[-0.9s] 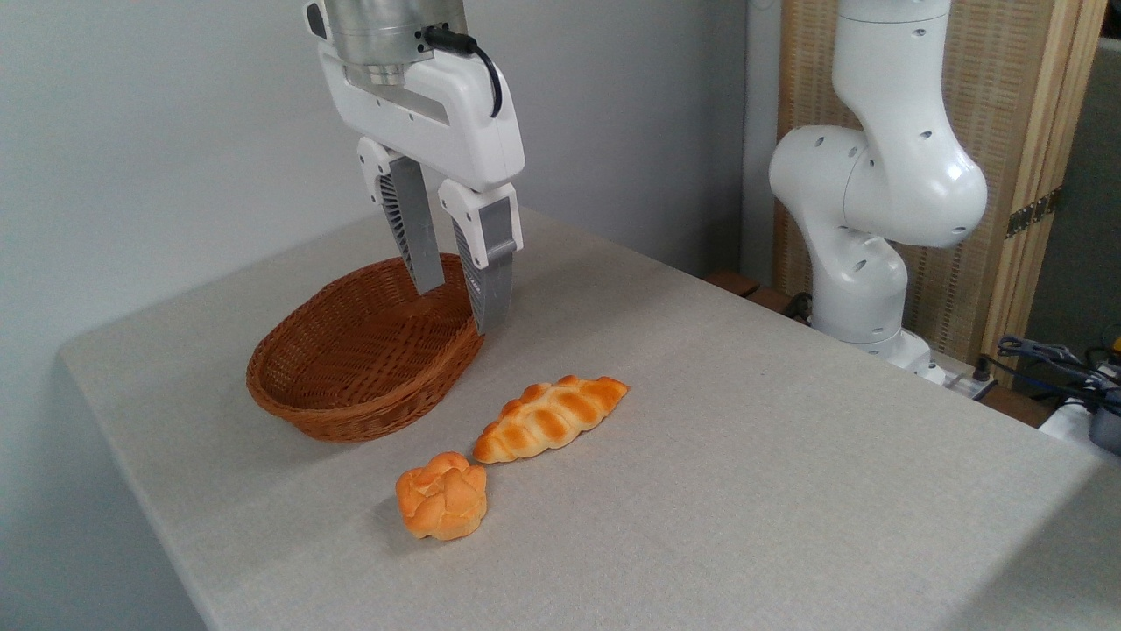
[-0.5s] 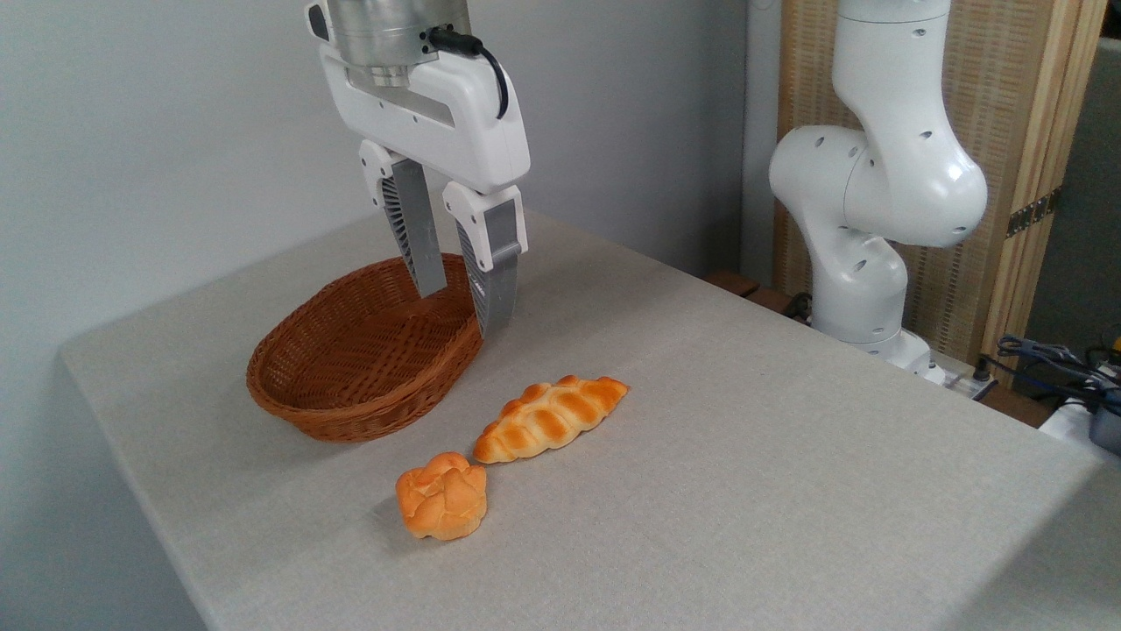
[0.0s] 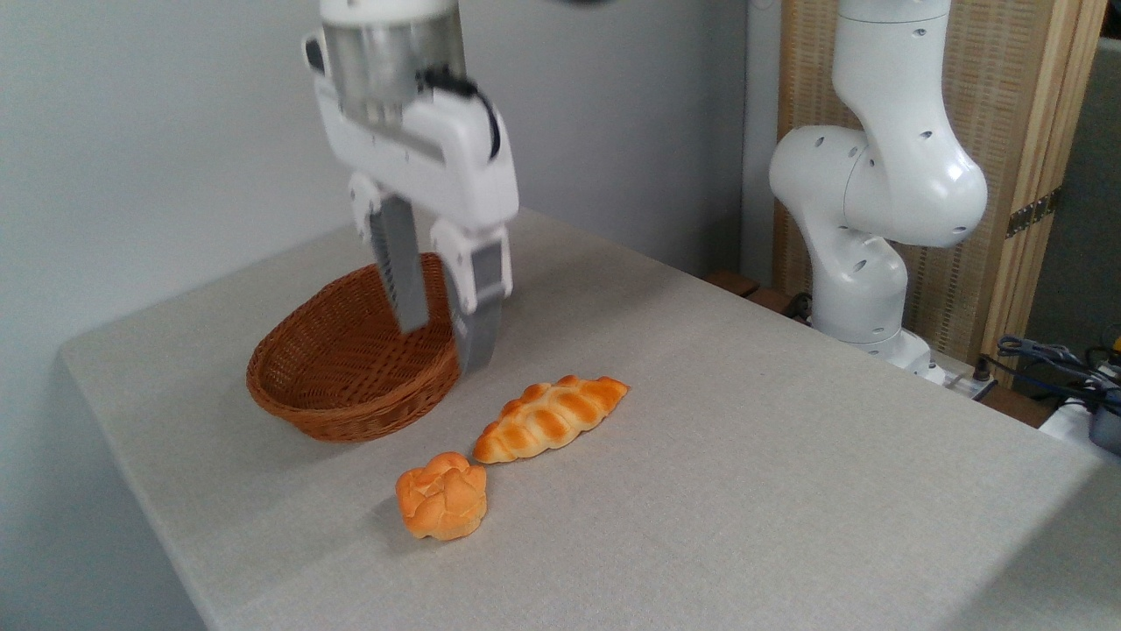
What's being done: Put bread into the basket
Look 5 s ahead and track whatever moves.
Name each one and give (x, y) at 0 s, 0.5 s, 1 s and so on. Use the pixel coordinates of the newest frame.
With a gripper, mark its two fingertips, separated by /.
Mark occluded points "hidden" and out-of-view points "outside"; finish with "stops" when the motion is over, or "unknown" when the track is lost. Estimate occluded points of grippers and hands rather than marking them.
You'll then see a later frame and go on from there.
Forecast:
round knotted bread roll: (441, 496) (441, 496) (441, 499) (440, 501) (434, 502) (359, 395) (329, 361) stops
robot gripper: (413, 328)/(475, 368) (441, 440)/(485, 491) (439, 457)/(473, 498) (436, 475)/(461, 505) (430, 487)/(446, 507) (354, 376)/(371, 395) (324, 338)/(348, 362) (359, 307)/(394, 343) (419, 270)/(469, 314) stops

